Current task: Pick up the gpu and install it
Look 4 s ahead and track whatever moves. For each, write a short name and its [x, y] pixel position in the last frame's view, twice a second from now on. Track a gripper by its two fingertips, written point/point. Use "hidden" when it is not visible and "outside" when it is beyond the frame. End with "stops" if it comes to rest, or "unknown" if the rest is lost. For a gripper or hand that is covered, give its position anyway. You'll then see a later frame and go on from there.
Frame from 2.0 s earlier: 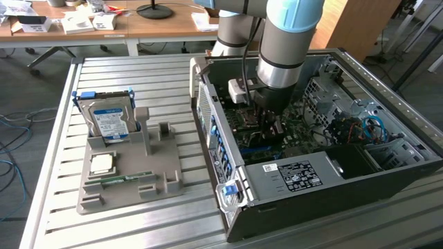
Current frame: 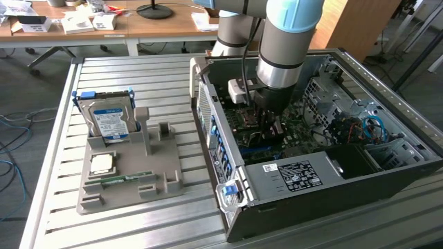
gripper: [260, 134]/[263, 140] [260, 134]/[263, 140] [260, 134]/[263, 140] [260, 133]/[263, 141] [260, 132]/[264, 140] [262, 128]/[265, 135] [264, 122]/[268, 129] [266, 115]/[270, 123] [268, 110]/[272, 118]

